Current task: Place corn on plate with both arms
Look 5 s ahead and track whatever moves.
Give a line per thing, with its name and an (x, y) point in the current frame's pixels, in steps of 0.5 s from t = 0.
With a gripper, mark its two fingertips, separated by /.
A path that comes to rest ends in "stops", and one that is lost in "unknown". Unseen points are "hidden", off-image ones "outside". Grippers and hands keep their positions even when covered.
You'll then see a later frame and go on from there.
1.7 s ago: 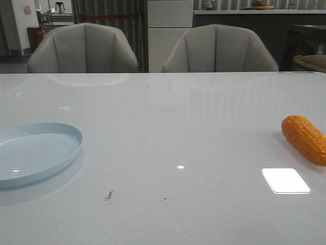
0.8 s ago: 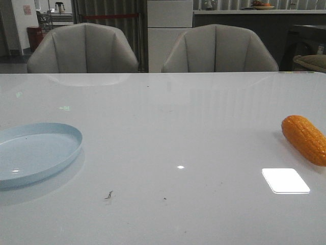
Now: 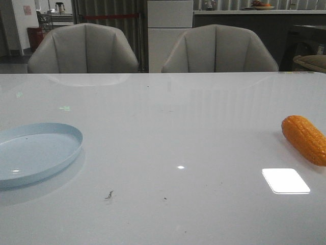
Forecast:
light blue plate: (23, 155) (23, 155) (23, 155) (23, 155) (23, 155) (23, 155) (23, 152) (49, 129) (106, 130) (166, 147) (165, 150)
robot's left gripper: outside outside outside outside outside outside outside outside (81, 100)/(87, 98) (120, 142)/(126, 140) (102, 135)/(125, 133)

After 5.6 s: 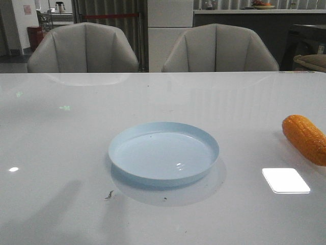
orange corn cob: (308, 140) (308, 140) (308, 140) (308, 140) (308, 140) (302, 125) (236, 93) (183, 107) (168, 145) stops
robot's right gripper: outside outside outside (324, 41)/outside (302, 113)/outside (296, 123)/(323, 125) (234, 50)/(257, 50) (141, 107)/(164, 104) (147, 125)/(175, 116) (150, 21)/(183, 20) outside

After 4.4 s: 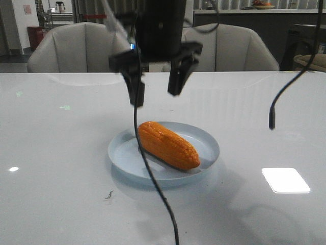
robot's right gripper: (145, 73)/(176, 68) outside stops

